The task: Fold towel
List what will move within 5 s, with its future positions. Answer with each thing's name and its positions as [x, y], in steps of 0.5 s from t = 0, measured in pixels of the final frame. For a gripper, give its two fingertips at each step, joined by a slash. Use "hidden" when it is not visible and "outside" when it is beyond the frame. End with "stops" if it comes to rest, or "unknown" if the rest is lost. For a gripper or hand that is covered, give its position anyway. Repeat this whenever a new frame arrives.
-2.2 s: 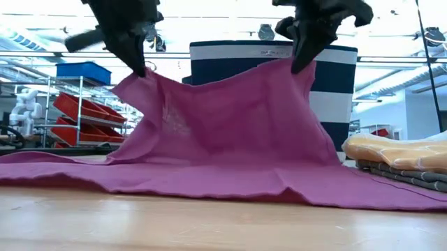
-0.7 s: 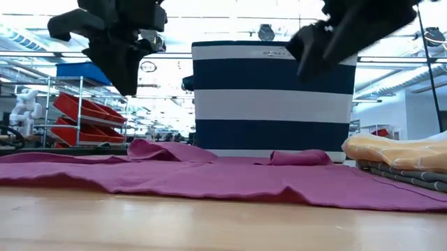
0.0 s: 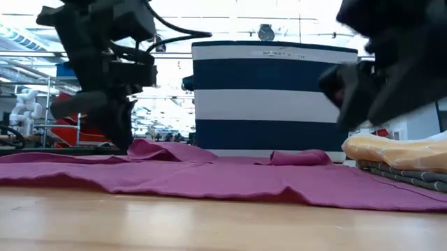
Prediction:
pink towel: [225, 176] [225, 176] [230, 178] [234, 180] stops
robot's left gripper: [129, 146]/[124, 150] [123, 156]/[118, 160] [127, 158]/[123, 164] [122, 157]/[118, 163] [114, 156]/[113, 157] [111, 152]/[110, 156] [123, 141]/[120, 150] [145, 114]/[148, 119] [137, 131]/[138, 134] [134, 143]/[134, 146] [134, 148]/[134, 151]
robot's right gripper: [367, 121]/[340, 127] [360, 165]/[339, 165] [382, 183]/[369, 182] [425, 199]/[424, 199] outside outside outside outside outside stops

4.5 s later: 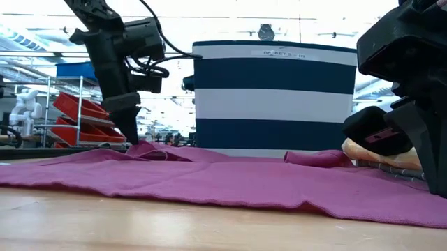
pink towel: [237, 181] [237, 181] [236, 181] [230, 180] [227, 179] [226, 179] [226, 179] [226, 179] [226, 179] [226, 179] [230, 175]
robot's left gripper: [134, 143]/[134, 146] [134, 148]/[134, 151] [134, 148]/[134, 148] [149, 120]/[149, 120] [153, 107]/[153, 107] [154, 106]/[154, 106] [154, 105]/[154, 105] [153, 107]/[153, 107] stops
robot's right gripper: outside outside outside outside outside [361, 104]/[342, 110] [290, 121]/[281, 121] [269, 117]/[260, 118] [264, 145]/[256, 144] [275, 163]/[271, 163] [269, 138]/[269, 138]

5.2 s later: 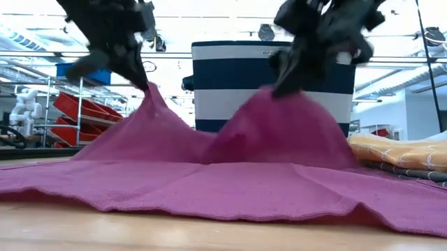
pink towel: [232, 172] [234, 136] [222, 162] [213, 183] [215, 185] stops
robot's left gripper: [148, 91]/[148, 91] [97, 60]/[97, 60] [44, 81]/[44, 81] [4, 121]/[4, 121] outside outside stops
robot's right gripper: [273, 98]/[273, 98] [338, 5]/[338, 5] [391, 115]/[356, 122] [359, 97]/[326, 108] [386, 79]/[343, 98] outside/[437, 138] outside outside outside outside outside

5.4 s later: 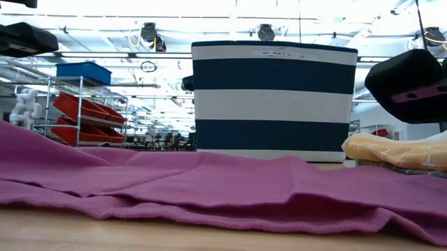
pink towel: [218, 188] [223, 191] [227, 195] [229, 197] stops
robot's left gripper: outside outside outside outside [54, 119]/[38, 123] [45, 153]/[27, 159] [36, 159]/[16, 166] [17, 158]/outside [24, 147]/[5, 154] [76, 147]/[65, 155] [133, 145]/[125, 152]
robot's right gripper: outside outside outside outside [395, 133]/[368, 135] [418, 162]/[384, 161] outside/[432, 204] outside [394, 157]/[367, 160] [404, 149]/[367, 153] [371, 126]/[329, 125]

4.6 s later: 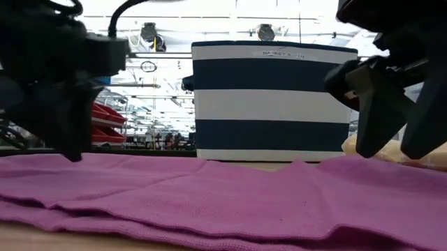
pink towel: [229, 201] [229, 201] [230, 200] [231, 200] [235, 195] [241, 188] [244, 183] [243, 183] [242, 183] [242, 183] [247, 184]
robot's left gripper: [86, 150]/[75, 159] [143, 143]/[136, 149] [157, 155]/[156, 159] [163, 163]/[163, 166] [179, 177]/[177, 182] [183, 159]/[183, 166] [174, 136]/[174, 141] [164, 154]/[164, 158] [170, 162]/[170, 167] [177, 164]/[177, 168] [184, 168]/[184, 172]
robot's right gripper: [406, 150]/[366, 152] [361, 128]/[322, 128] [381, 139]/[331, 135] [360, 140]/[316, 136] [340, 144]/[303, 139] [311, 146]/[282, 140] [284, 142]/[260, 136] [275, 172]/[252, 164] [278, 180]/[258, 177] [274, 157]/[249, 156] [276, 166]/[246, 162]

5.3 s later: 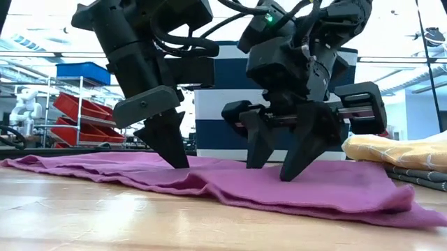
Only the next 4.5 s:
pink towel: [249, 184] [245, 183] [250, 162] [255, 141] [252, 131] [231, 139] [212, 153] [201, 166] [195, 172] [194, 172]
robot's left gripper: [185, 168]/[185, 172] [186, 167]/[185, 171] [187, 118]/[186, 119] [149, 128]/[147, 132] [139, 164]/[135, 171] [155, 166]/[151, 173] [156, 166]/[152, 174] [153, 167]/[149, 174] [152, 137]/[148, 143] [141, 133]/[141, 137]
robot's right gripper: [282, 178]/[251, 175] [269, 184]/[258, 182] [304, 167]/[303, 167] [318, 57]/[318, 57] [290, 73]/[290, 73] [247, 73]/[247, 73] [226, 138]/[226, 138] [222, 139]/[212, 133] [242, 138]/[227, 132] [255, 145]/[239, 141]

